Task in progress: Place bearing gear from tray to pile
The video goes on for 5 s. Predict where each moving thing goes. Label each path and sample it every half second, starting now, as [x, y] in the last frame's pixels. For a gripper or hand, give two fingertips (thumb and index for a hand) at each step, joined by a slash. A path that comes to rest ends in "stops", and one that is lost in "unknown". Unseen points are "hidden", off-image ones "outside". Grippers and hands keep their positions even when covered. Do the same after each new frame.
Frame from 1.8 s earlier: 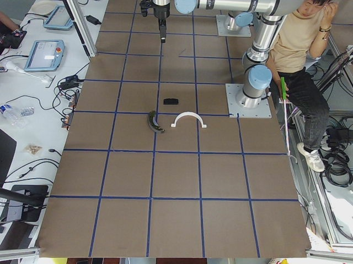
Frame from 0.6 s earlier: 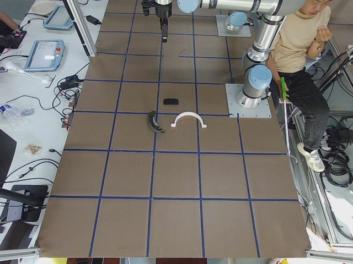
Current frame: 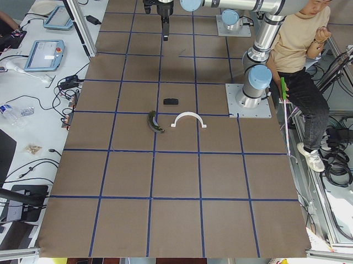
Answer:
hand on the right: [319, 30]/[324, 26] [316, 32]/[320, 27] [313, 34]/[317, 28] [317, 34]/[324, 30] [320, 33]/[330, 30] [322, 25]/[329, 20] [323, 16]/[328, 10] stops

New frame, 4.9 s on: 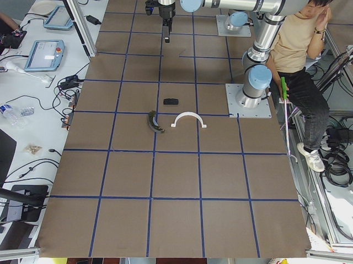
left gripper: [167, 43]/[167, 40] [167, 43]/[167, 40] [168, 44]/[167, 40] [168, 46]/[168, 42] [171, 52]/[170, 49] [173, 59]/[173, 56] [176, 65]/[176, 61] [175, 66]/[174, 63] [175, 67]/[174, 64] [174, 66]/[174, 63] [172, 65]/[172, 62]
right gripper: outside outside outside [174, 55]/[175, 52] [169, 40]/[169, 38] [164, 26]/[164, 23] [163, 3]/[163, 1] outside outside outside outside

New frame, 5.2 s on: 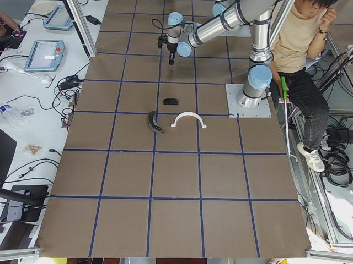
small black bearing gear: [172, 62] [169, 80] [166, 98] [168, 102] [170, 107] [171, 107] stops
small black bearing gear: hidden hidden hidden hidden hidden hidden hidden hidden [173, 51] [173, 59] [173, 59]
left gripper: [171, 64]/[172, 62] [169, 83]/[168, 80] [167, 100]/[165, 98] [167, 105]/[168, 102] [168, 110]/[171, 107] [165, 105]/[166, 102] [162, 99]/[160, 97] [159, 91]/[155, 89] [157, 70]/[153, 67] [164, 54]/[163, 51] [166, 51]/[165, 48]
right gripper: outside outside outside outside outside outside outside [170, 39]/[170, 36] [173, 52]/[173, 50] [172, 55]/[172, 53] outside
hand on the right: [324, 15]/[328, 10] [321, 21]/[326, 14] [319, 26]/[325, 16] [319, 25]/[325, 16] [319, 25]/[325, 16] [320, 25]/[326, 16] [321, 25]/[327, 16] [322, 25]/[328, 16] [322, 25]/[328, 16] [321, 26]/[326, 18] [311, 55]/[315, 52]

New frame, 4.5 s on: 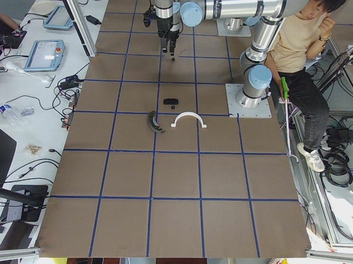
small black bearing gear: [173, 59] [173, 59] [173, 59] [173, 59] [173, 59] [173, 59] [173, 60] [172, 60] [171, 61] [169, 64] [167, 67]
left gripper: [165, 53]/[163, 50] [166, 51]/[165, 48] [168, 49]/[166, 46] [170, 51]/[169, 48] [172, 58]/[171, 54] [174, 64]/[174, 60] [173, 63]/[173, 60] [173, 63]/[173, 60] [172, 63]/[171, 60] [170, 66]/[169, 64] [168, 70]/[166, 67]
hand on the left: [288, 90]/[288, 96] [292, 91]/[291, 97] [295, 92]/[295, 97] [297, 93]/[296, 100] [297, 95]/[295, 104] [297, 98]/[294, 108] [295, 109]/[291, 118] [292, 120]/[287, 128] [291, 127]/[286, 134] [293, 127]/[289, 133] [295, 126]/[292, 132]
hand on the right: [320, 26]/[326, 18] [310, 57]/[314, 54] [299, 88]/[302, 90] [295, 103]/[296, 107] [295, 103]/[296, 108] [295, 102]/[295, 108] [294, 100]/[295, 107] [293, 99]/[295, 105] [291, 99]/[294, 106] [286, 106]/[289, 112] [281, 112]/[284, 119]

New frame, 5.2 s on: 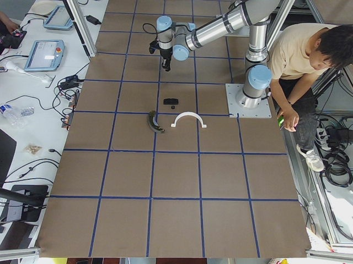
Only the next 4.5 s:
small black bearing gear: [167, 69] [164, 82] [161, 95] [159, 105] [161, 106] [162, 107] stops
left gripper: [168, 71]/[165, 68] [165, 84]/[162, 81] [162, 97]/[158, 94] [160, 106]/[156, 103] [158, 103]/[154, 100] [156, 100]/[152, 98] [158, 89]/[154, 86] [164, 68]/[162, 65] [170, 48]/[169, 45] [173, 37]/[173, 34]
hand on the right: [279, 115]/[282, 122] [279, 116]/[282, 122] [279, 116]/[283, 123] [279, 117]/[283, 124] [279, 116]/[283, 123] [280, 116]/[283, 122] [282, 115]/[286, 121] [287, 114]/[291, 120] [292, 112]/[295, 120] [294, 112]/[298, 119]

